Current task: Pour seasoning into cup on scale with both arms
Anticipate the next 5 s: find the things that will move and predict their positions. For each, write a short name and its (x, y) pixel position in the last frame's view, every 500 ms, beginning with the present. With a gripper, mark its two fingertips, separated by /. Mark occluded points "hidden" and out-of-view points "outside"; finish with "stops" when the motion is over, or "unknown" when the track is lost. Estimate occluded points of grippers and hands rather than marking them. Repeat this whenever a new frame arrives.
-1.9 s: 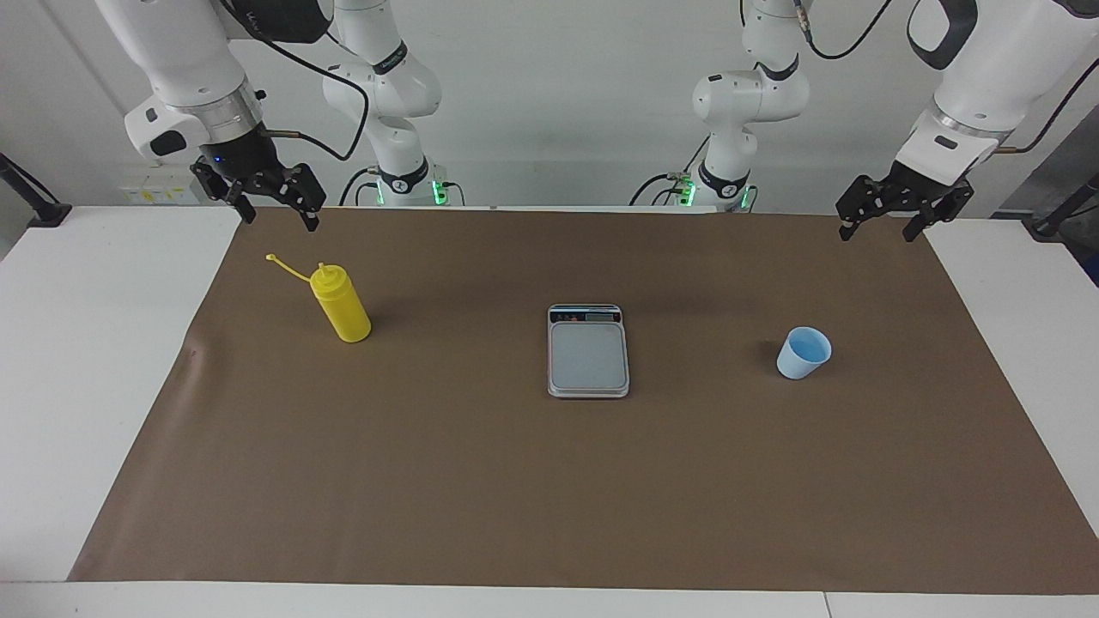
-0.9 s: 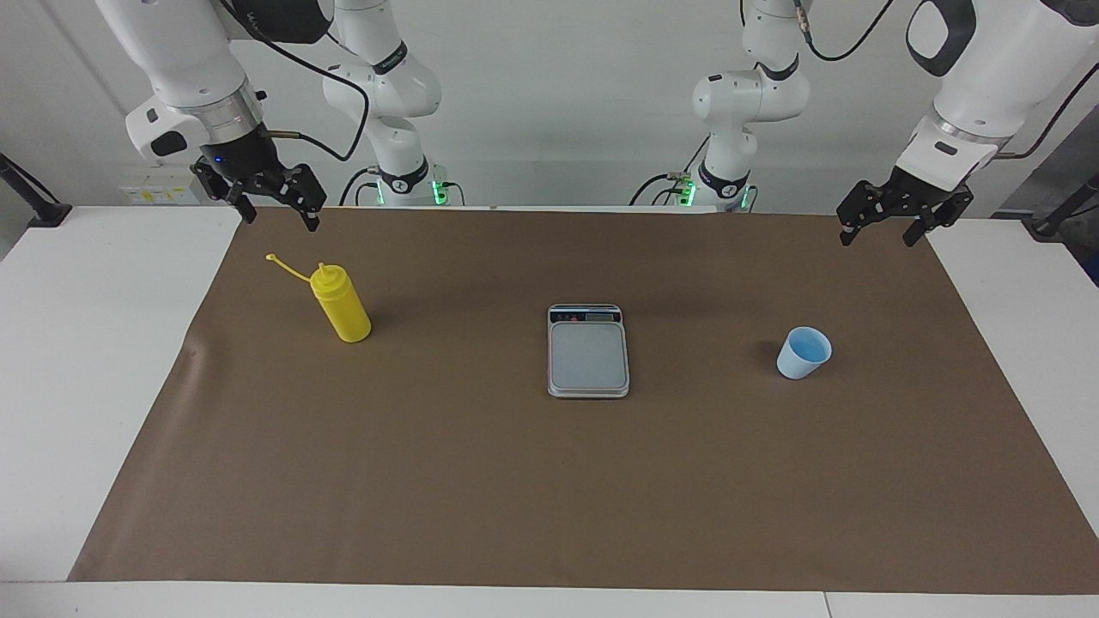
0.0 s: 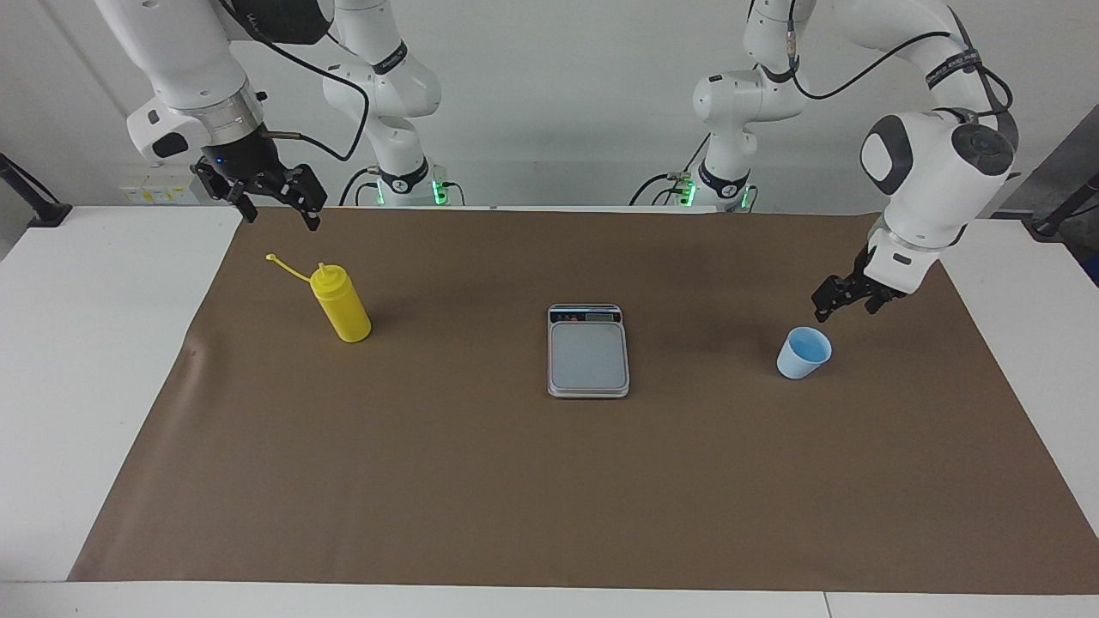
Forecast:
light blue cup: (804, 352) (804, 352) (804, 352) (804, 352) (810, 353) (827, 352) (766, 355) (672, 352) (612, 348) (600, 346) (602, 351)
robot's left gripper: (824, 316)/(870, 308) (815, 335)/(856, 324) (810, 348)/(849, 336) (806, 353)/(840, 342) (823, 352)/(826, 351) (843, 349)/(845, 348) (778, 352)/(780, 351) (674, 352)/(676, 351) (625, 345)/(627, 344) (614, 345)/(616, 344) (618, 351)/(619, 350)

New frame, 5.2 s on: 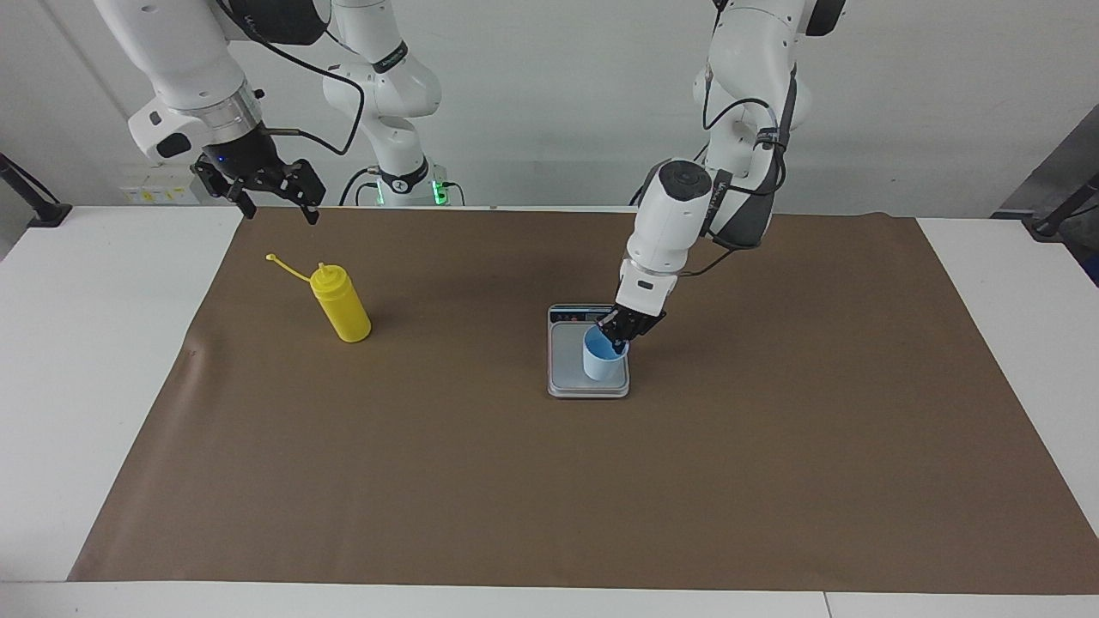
robot's left gripper: (618, 351)/(619, 350) (614, 350)/(619, 349) (610, 355)/(646, 344) (680, 341)/(727, 331) (758, 331)/(809, 323) (809, 311)/(860, 308) (845, 275)/(900, 273) (850, 256)/(907, 254) (845, 238)/(903, 239) stops
robot's right gripper: (253, 214)/(312, 220) (253, 214)/(312, 219) (253, 214)/(312, 219) (253, 214)/(312, 219) (249, 213)/(309, 216) (213, 224)/(276, 215) (180, 244)/(238, 222) (182, 257)/(233, 232) (197, 275)/(244, 248) (234, 299)/(273, 267) (268, 308)/(301, 275)

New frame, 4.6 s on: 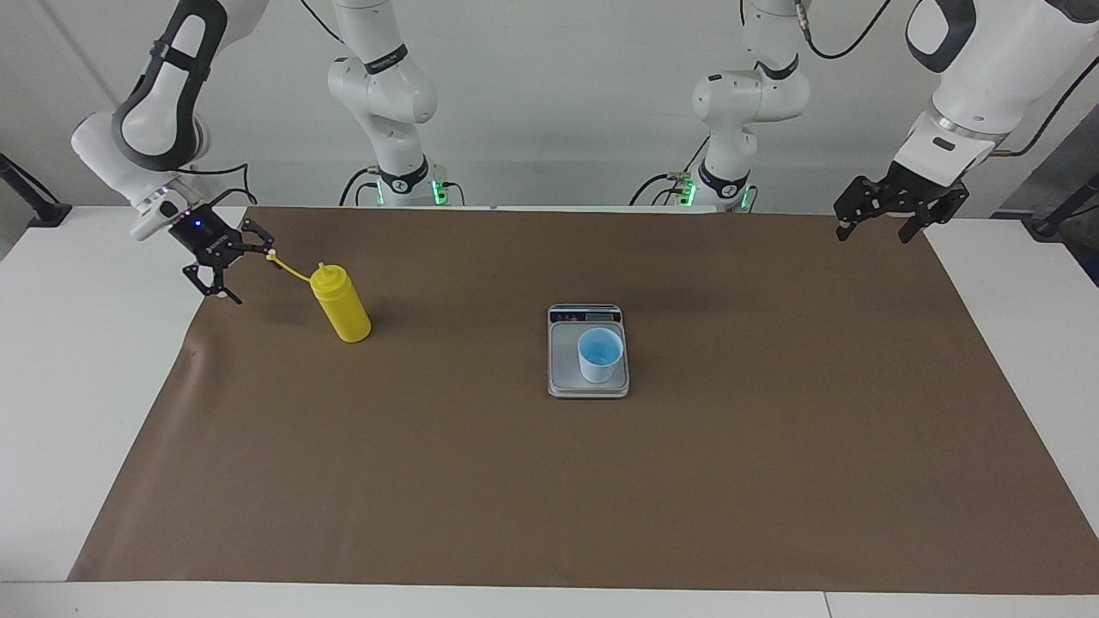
yellow squeeze bottle: (340, 302) (340, 302) (340, 302) (342, 303) (346, 305) (346, 308) (337, 316) (356, 326) (424, 340) (501, 354) (526, 361)
robot's right gripper: (243, 303)/(280, 271) (276, 309)/(309, 275) (319, 315)/(345, 280) (326, 322)/(353, 286) (345, 322)/(366, 293) (353, 325)/(367, 304) (343, 332)/(357, 311) (348, 344)/(361, 320) (435, 359)/(446, 338) (502, 372)/(509, 352) (523, 380)/(524, 362)

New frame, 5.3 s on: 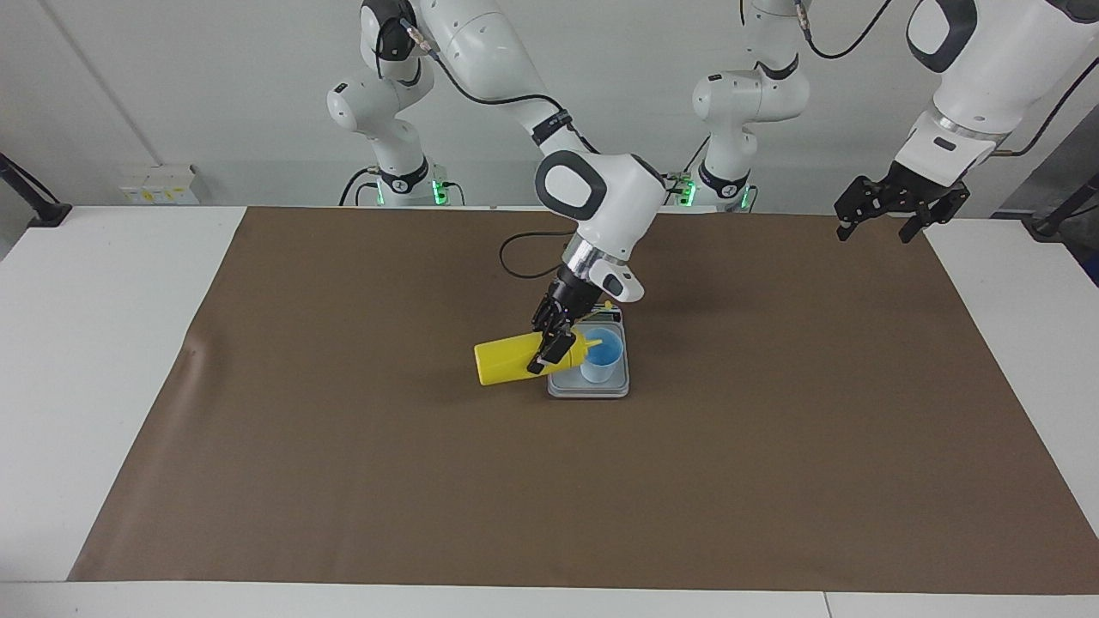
yellow squeeze bottle: (531, 355) (525, 336) (522, 328) (519, 324) (520, 323) (523, 320) (487, 305) (463, 300) (437, 297) (395, 304) (374, 323)
robot's right gripper: (532, 373)/(528, 358) (533, 352)/(521, 340) (532, 344)/(515, 334) (530, 341)/(512, 332) (532, 340)/(513, 331) (532, 336)/(517, 328) (483, 322)/(486, 312) (456, 318)/(471, 305) (429, 317)/(450, 302) (383, 325)/(409, 308) (370, 343)/(394, 326)

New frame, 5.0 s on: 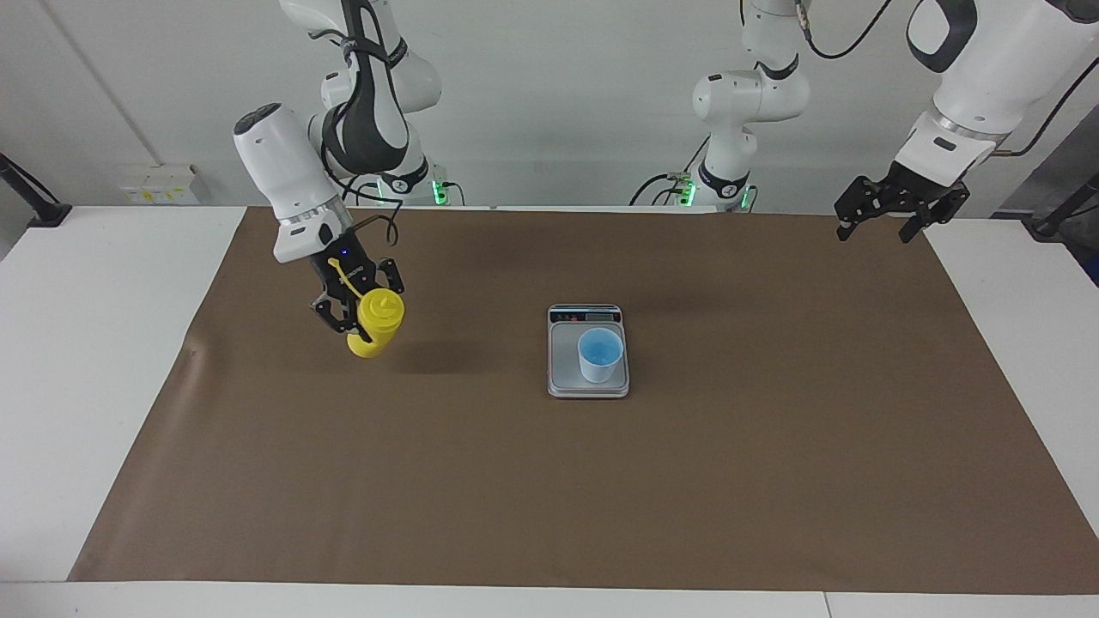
yellow squeeze bottle: (374, 323) (356, 327) (338, 321) stops
robot's right gripper: (370, 343)/(394, 326) (352, 347)/(375, 330) (338, 338)/(360, 321) (320, 340)/(358, 311) (317, 340)/(357, 310) (314, 336)/(353, 304) (299, 317)/(333, 284) (251, 311)/(288, 279) (196, 303)/(242, 272) (177, 294)/(233, 265) (197, 264)/(260, 242)

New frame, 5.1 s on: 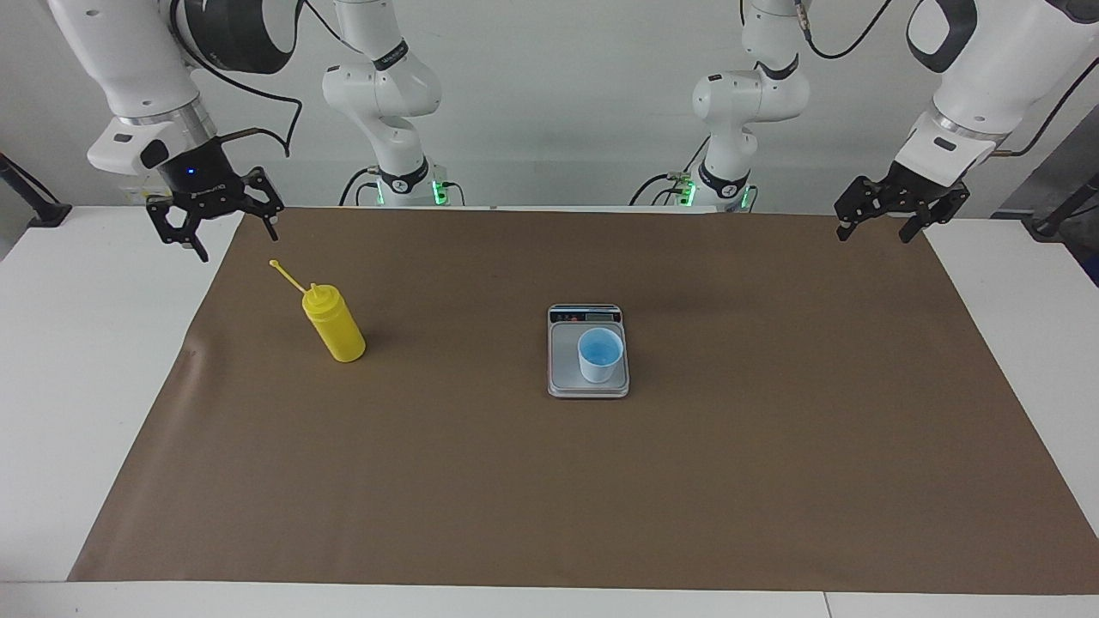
robot's right gripper: (207, 257)/(271, 238) (237, 232)/(304, 228) (244, 218)/(308, 221) (234, 218)/(298, 222) (238, 219)/(301, 223) (231, 218)/(293, 223) (232, 219)/(294, 224) (233, 218)/(295, 225) (251, 219)/(313, 224) stops

